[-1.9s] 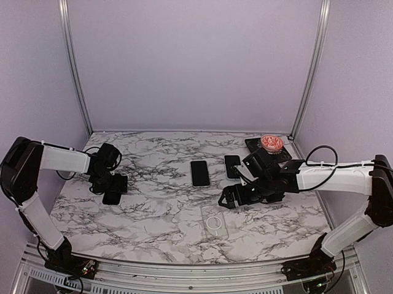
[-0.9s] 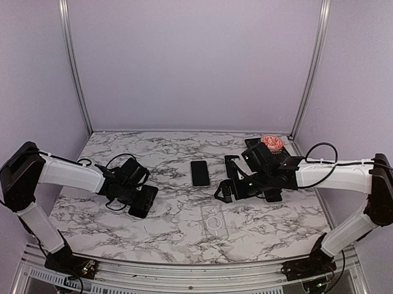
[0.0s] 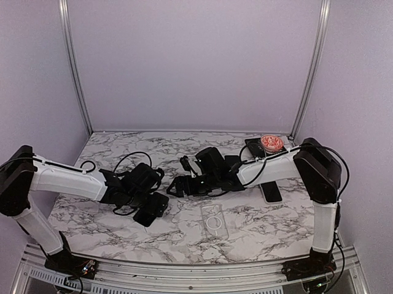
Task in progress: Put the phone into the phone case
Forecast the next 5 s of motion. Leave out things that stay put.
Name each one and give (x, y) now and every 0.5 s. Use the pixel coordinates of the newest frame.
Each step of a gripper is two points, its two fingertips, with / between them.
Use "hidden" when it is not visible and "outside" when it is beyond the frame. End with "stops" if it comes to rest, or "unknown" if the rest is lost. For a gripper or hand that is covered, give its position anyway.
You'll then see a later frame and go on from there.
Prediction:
black phone: (151, 209) (151, 209) (150, 209) (152, 212) (150, 214) (149, 208) (152, 205) (167, 196) (205, 176) (229, 193) (236, 215)
robot's left gripper: (144, 196)/(166, 207) (143, 199)/(164, 209) (143, 204)/(163, 214) (147, 207)/(162, 216) (146, 207)/(161, 217) (142, 200)/(158, 210) (145, 197)/(161, 206) (146, 194)/(163, 204) (165, 192)/(177, 204) (180, 211)/(190, 222) (184, 213)/(193, 222)
robot's right gripper: (168, 191)/(185, 191) (175, 181)/(193, 179) (177, 182)/(196, 180) (180, 184)/(199, 182) (186, 184)/(204, 182) (174, 191)/(190, 191) (159, 197)/(166, 198) (161, 193)/(162, 194) (205, 166)/(206, 165) (248, 195)/(249, 194) (238, 211)/(239, 210)

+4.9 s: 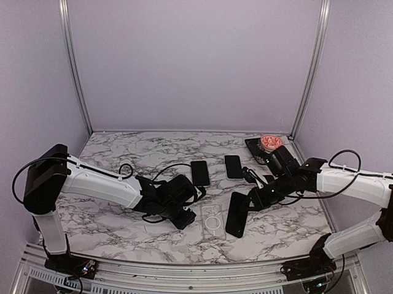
black phone: (238, 214) (231, 217) (230, 206) (223, 193) (215, 212) (214, 222) (214, 228) (213, 227) (214, 227) (211, 231) (209, 231)
clear phone case: (213, 222) (209, 221) (210, 222) (210, 222) (209, 222) (209, 222) (209, 224) (209, 224) (209, 225) (208, 231) (208, 232)
robot's left gripper: (184, 212)/(193, 221) (184, 217)/(192, 225) (192, 227)/(198, 237) (182, 221)/(190, 233) (178, 202)/(192, 222) (176, 205)/(191, 222) (177, 209)/(191, 225) (177, 208)/(191, 225) (176, 209)/(191, 226) (180, 211)/(193, 227) (188, 212)/(197, 226)
robot's right gripper: (241, 209)/(243, 208) (235, 211)/(236, 211) (235, 201)/(236, 201) (232, 191)/(233, 190) (222, 210)/(221, 208) (220, 220)/(220, 218) (220, 223)/(219, 221) (218, 223)/(218, 221) (219, 223)/(218, 221) (217, 227)/(216, 225) (213, 225)/(212, 223)

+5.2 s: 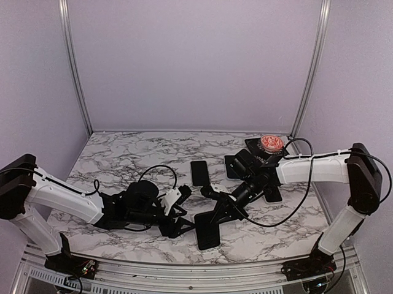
robot's left gripper: (186, 214)/(195, 227) (189, 208)/(199, 222) (197, 215)/(200, 219) (200, 217)/(201, 218) (200, 216)/(201, 217) (189, 213)/(196, 222) (188, 224)/(191, 227) (193, 221)/(197, 224) (195, 219)/(198, 222) (191, 218)/(195, 221) (191, 218)/(195, 221)
robot's right gripper: (211, 224)/(211, 223) (209, 222)/(209, 221) (209, 222)/(208, 220) (212, 220)/(208, 211) (208, 210)/(207, 208) (209, 212)/(208, 210) (211, 213)/(210, 211) (211, 213)/(211, 212) (210, 212)/(210, 211) (213, 218)/(214, 215) (215, 220)/(216, 215)

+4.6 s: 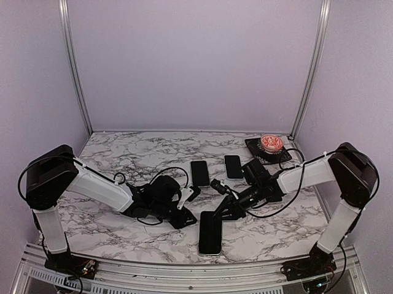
robot's left gripper: (191, 218)/(195, 221) (191, 218)/(195, 221) (191, 218)/(196, 223) (191, 220)/(196, 224) (195, 223)/(200, 228) (188, 223)/(194, 230) (188, 206)/(198, 212) (167, 181)/(189, 192) (167, 188)/(186, 193) (181, 210)/(192, 215) (186, 212)/(196, 217)
robot's right gripper: (214, 219)/(214, 215) (215, 219)/(216, 214) (221, 203)/(225, 199) (232, 226)/(233, 225) (223, 224)/(224, 224) (221, 215)/(228, 213) (211, 228)/(233, 222) (222, 186)/(249, 180) (204, 221)/(230, 216) (202, 240)/(227, 234) (204, 241)/(224, 236)

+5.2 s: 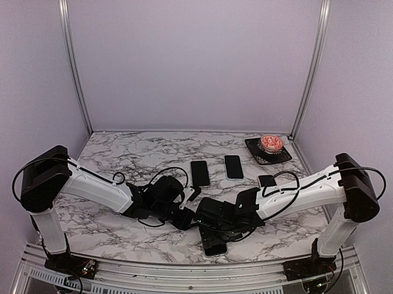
black phone: (213, 236) (213, 236) (212, 237) (213, 238) (220, 236) (230, 233) (230, 233) (230, 233) (224, 223) (219, 214) (218, 214)
clear phone case: (214, 236) (213, 237) (212, 238) (213, 238) (220, 236) (230, 234) (230, 234) (230, 234) (224, 224) (219, 214) (218, 214)
robot's left gripper: (192, 219)/(199, 223) (198, 226)/(203, 229) (203, 232)/(206, 234) (190, 204)/(201, 209) (184, 197)/(195, 202) (183, 197)/(194, 202) (183, 197)/(194, 202) (183, 197)/(194, 203) (187, 199)/(202, 203) (203, 199)/(211, 197) (208, 201)/(211, 201)
robot's right gripper: (204, 242)/(224, 236) (204, 248)/(230, 240) (202, 249)/(229, 241) (202, 247)/(229, 241) (210, 247)/(236, 238) (219, 245)/(243, 233) (222, 243)/(243, 232) (223, 243)/(241, 233) (219, 233)/(236, 224) (212, 223)/(229, 215) (212, 225)/(229, 216)

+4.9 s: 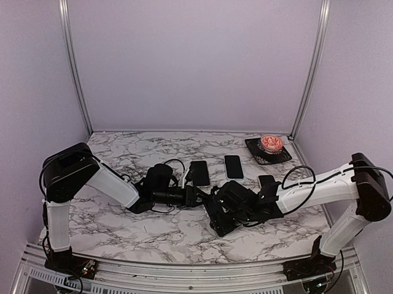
black phone: (218, 214) (218, 213) (215, 213) (207, 214) (204, 214) (204, 215) (204, 215) (205, 215) (205, 207) (207, 204) (210, 197)
clear phone case: (218, 214) (218, 214) (215, 214) (207, 214) (204, 214) (204, 215) (204, 215) (205, 215) (205, 207) (207, 204) (210, 197)
robot's left gripper: (207, 201)/(211, 200) (209, 204)/(213, 203) (213, 205)/(215, 205) (203, 206)/(204, 208) (205, 207)/(206, 211) (204, 207)/(206, 212) (205, 208)/(207, 213) (192, 208)/(197, 223) (196, 201)/(198, 210) (198, 194)/(203, 211) (201, 196)/(204, 211)
robot's right gripper: (212, 224)/(229, 216) (212, 224)/(229, 215) (207, 224)/(227, 213) (221, 194)/(235, 181) (218, 209)/(220, 197) (218, 211)/(218, 197) (211, 207)/(211, 202) (212, 209)/(212, 207) (214, 199)/(213, 196) (217, 197)/(216, 194) (222, 190)/(221, 187)

